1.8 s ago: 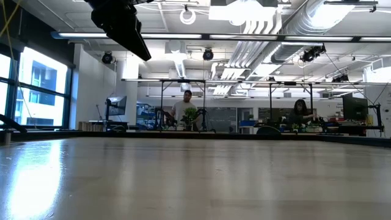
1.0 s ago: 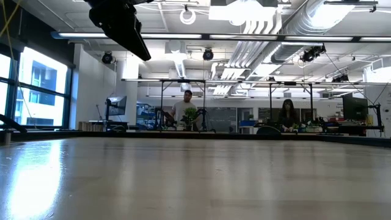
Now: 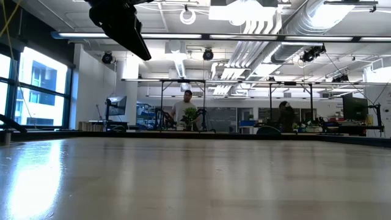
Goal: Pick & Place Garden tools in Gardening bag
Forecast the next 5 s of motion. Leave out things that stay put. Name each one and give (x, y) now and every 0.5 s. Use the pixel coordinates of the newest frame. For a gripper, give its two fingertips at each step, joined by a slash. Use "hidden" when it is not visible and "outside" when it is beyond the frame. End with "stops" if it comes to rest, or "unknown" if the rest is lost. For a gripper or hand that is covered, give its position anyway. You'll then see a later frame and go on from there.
robot's left gripper: (150, 58)/(148, 59) (150, 58)/(148, 59) (150, 58)/(148, 59) (132, 58)/(128, 59) (73, 48)/(63, 34) (3, 35)/(10, 28) outside outside outside outside outside
robot's right gripper: outside outside outside outside/(301, 8) (270, 15)/(282, 19) (269, 21)/(280, 21) (286, 6)/(295, 7) (285, 12)/(291, 13) (286, 15)/(290, 17) stops

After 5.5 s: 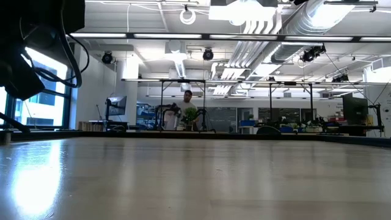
garden trowel with wooden handle: hidden hidden hidden hidden hidden hidden hidden (9, 150) (17, 148) (11, 128) (70, 71)
robot's left gripper: outside outside outside outside outside outside outside outside outside outside (75, 66)/(78, 66)
robot's right gripper: (284, 14)/(289, 17) (285, 15)/(289, 17) (285, 15)/(289, 17) (285, 15)/(289, 17) (280, 20)/(285, 21) (278, 23)/(283, 23) (278, 23)/(283, 23) (277, 21)/(282, 22) outside outside outside

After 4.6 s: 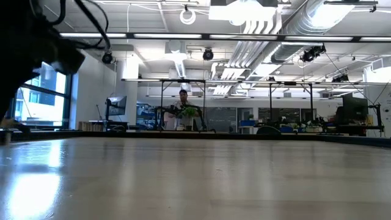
garden trowel with wooden handle: (9, 123) (85, 58) (146, 5) hidden hidden hidden hidden hidden hidden hidden (299, 4)
robot's left gripper: outside (103, 45)/(106, 45) outside outside outside outside outside outside outside outside outside

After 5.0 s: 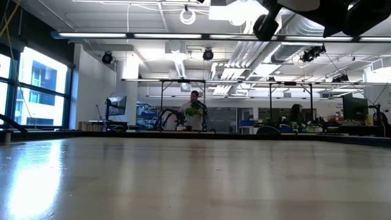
garden trowel with wooden handle: (299, 4) (312, 3) hidden hidden hidden hidden hidden hidden hidden hidden hidden
robot's left gripper: outside (240, 1)/(240, 1) (216, 32)/(216, 32) (189, 47)/(189, 47) (208, 53)/(208, 53) (221, 72)/(221, 72) (182, 67)/(181, 67) (185, 64)/(185, 64) (184, 65)/(183, 64) (190, 62)/(190, 62) (189, 62)/(189, 62)

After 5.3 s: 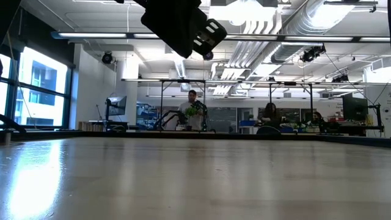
robot's left gripper: (185, 56)/(185, 56) (186, 56)/(186, 56) (183, 56)/(183, 56) (185, 54)/(185, 54) (187, 52)/(186, 52) (200, 51)/(200, 51) outside outside outside outside (74, 9)/(74, 9)
robot's right gripper: outside outside outside outside outside outside outside outside (314, 0)/(314, 0) (320, 28)/(320, 28) (319, 42)/(319, 42)

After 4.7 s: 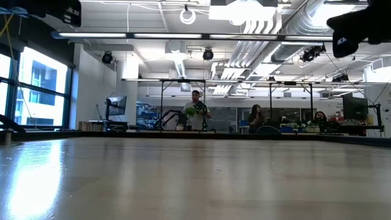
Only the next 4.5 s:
robot's left gripper: outside (66, 10)/(66, 10) (65, 37)/(65, 37) (78, 45)/(78, 45) (80, 63)/(80, 63) stops
robot's right gripper: (321, 37)/(321, 37) (319, 43)/(319, 43) (315, 54)/(315, 54) (311, 65)/(311, 65) stops

